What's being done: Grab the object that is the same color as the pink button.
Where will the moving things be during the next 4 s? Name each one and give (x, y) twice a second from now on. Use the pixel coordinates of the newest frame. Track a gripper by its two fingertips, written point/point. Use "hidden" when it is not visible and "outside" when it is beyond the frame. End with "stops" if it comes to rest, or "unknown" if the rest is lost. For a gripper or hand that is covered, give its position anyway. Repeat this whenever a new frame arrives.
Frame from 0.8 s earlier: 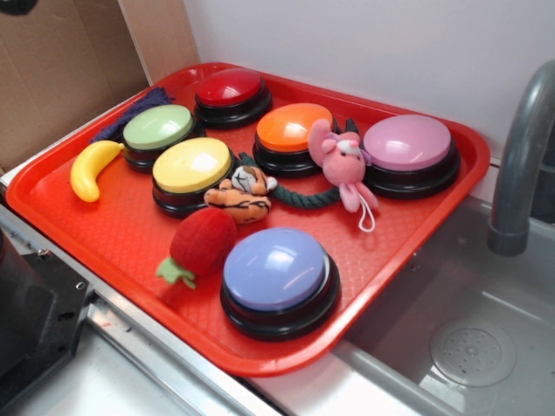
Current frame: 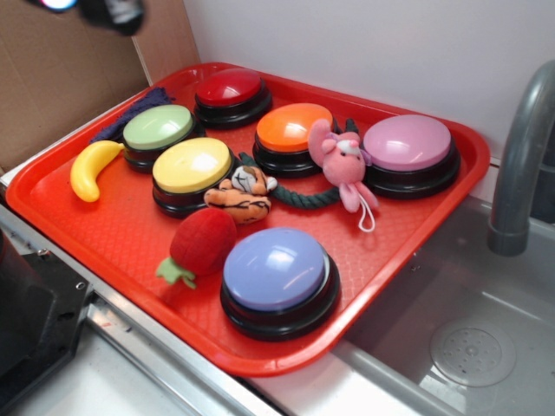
pink plush toy: (343, 165) (343, 165) (343, 165) (343, 165) (344, 166) (348, 168) (341, 153) (267, 106) (222, 78)
robot's right gripper: (73, 10)/(128, 24) (226, 48)/(298, 62) (295, 114)/(368, 117) (312, 165)/(381, 172) (320, 175)/(388, 186) (334, 179)/(380, 188) (327, 158)/(366, 170) (278, 82)/(315, 96) (168, 86)/(200, 96)

